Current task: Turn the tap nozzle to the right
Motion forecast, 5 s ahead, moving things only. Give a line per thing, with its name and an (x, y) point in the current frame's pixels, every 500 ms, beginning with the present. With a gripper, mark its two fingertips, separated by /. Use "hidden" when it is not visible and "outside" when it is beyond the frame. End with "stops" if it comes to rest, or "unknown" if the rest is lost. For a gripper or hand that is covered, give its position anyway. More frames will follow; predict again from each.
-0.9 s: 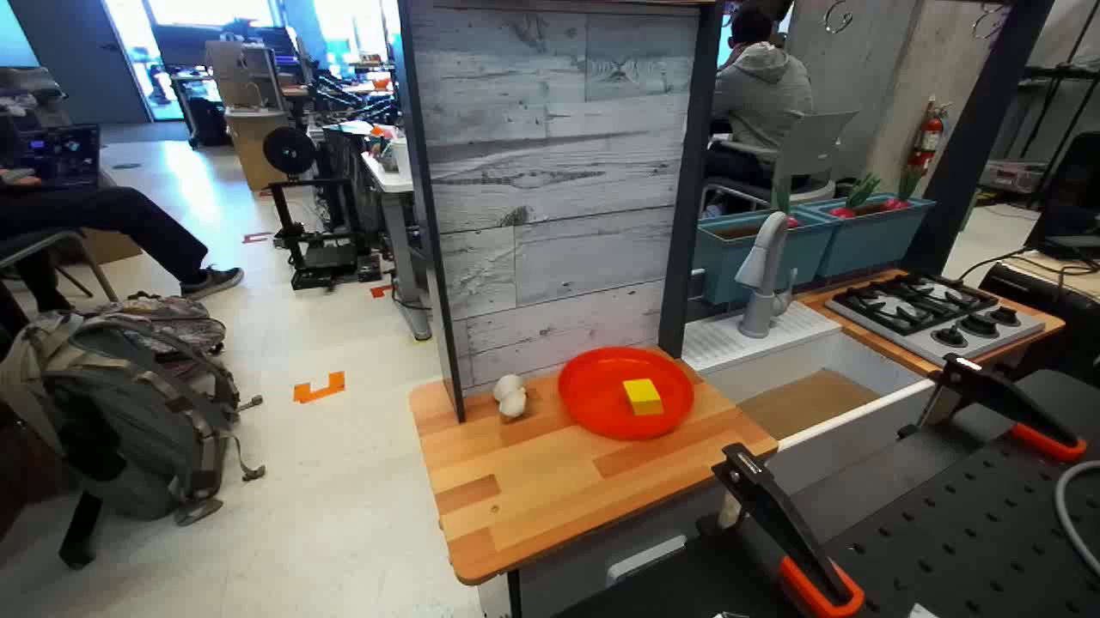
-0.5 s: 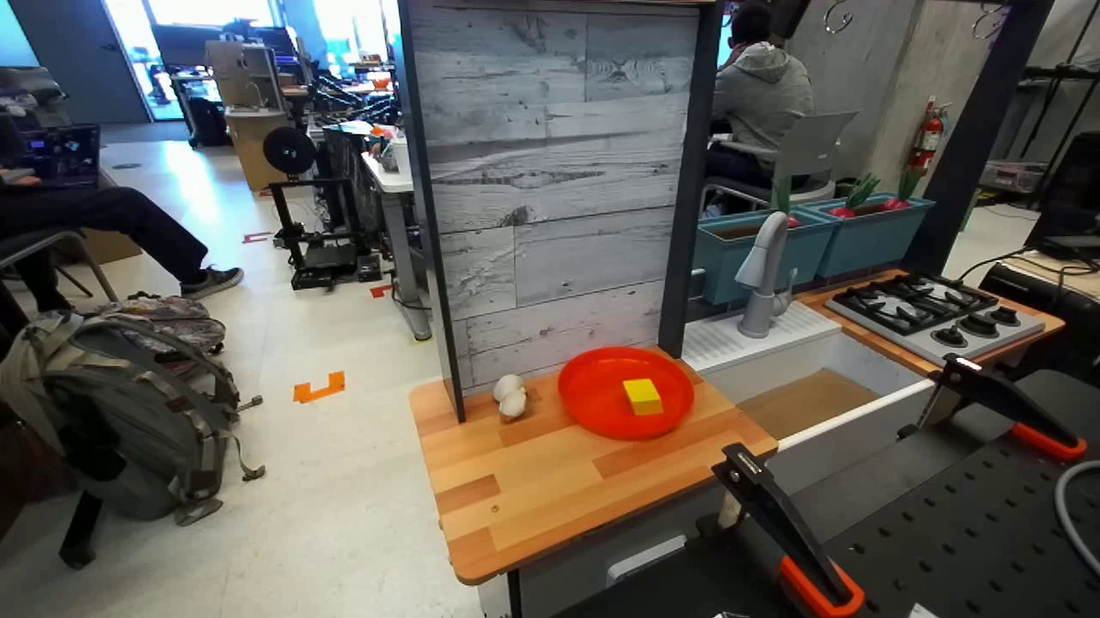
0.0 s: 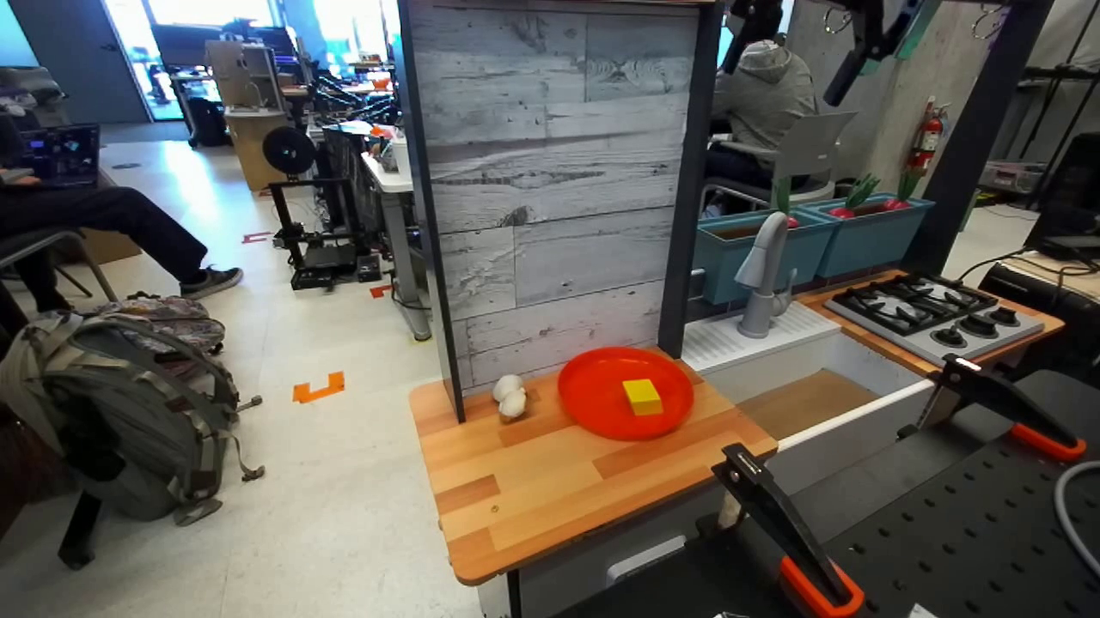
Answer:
gray toy faucet spout: (763, 263) (763, 263) (763, 263) (763, 263) (763, 263) (763, 263) (767, 265) (779, 267) (789, 268) stops
gripper: (828, 100)/(732, 72) (860, 138)/(780, 102) (860, 187)/(796, 149) (811, 252)/(753, 219) (783, 258)/(730, 226) (770, 251)/(742, 236) (777, 249)/(762, 243) (800, 252)/(783, 248) (813, 252)/(798, 250) (817, 251)/(802, 250) (841, 244)/(808, 242)

